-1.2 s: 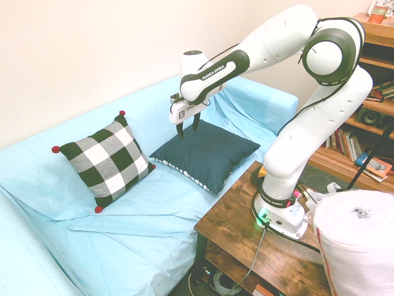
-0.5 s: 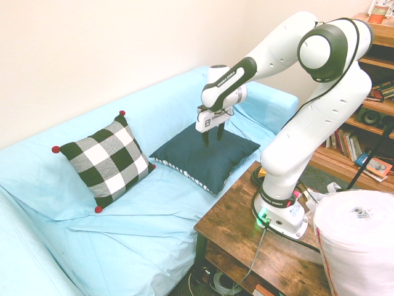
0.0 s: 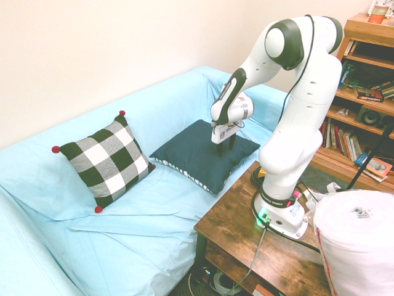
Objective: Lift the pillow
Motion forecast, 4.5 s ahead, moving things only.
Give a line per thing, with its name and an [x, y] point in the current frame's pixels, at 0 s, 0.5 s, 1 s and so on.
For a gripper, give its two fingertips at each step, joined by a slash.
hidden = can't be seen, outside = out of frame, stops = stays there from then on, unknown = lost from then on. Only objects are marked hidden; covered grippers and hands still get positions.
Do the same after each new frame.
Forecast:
dark blue pillow with striped side: [205, 154] [205, 154] [204, 154] [200, 149] [193, 137] [182, 124] [172, 117] [168, 115] stops
robot gripper: [220, 156]/[231, 149] [236, 173]/[246, 165] [231, 171]/[241, 163] [221, 155]/[231, 148] [207, 130]/[218, 124] [187, 107]/[198, 102] [166, 94]/[179, 89] [158, 90]/[171, 85] [159, 87]/[171, 83] [159, 84]/[171, 81]

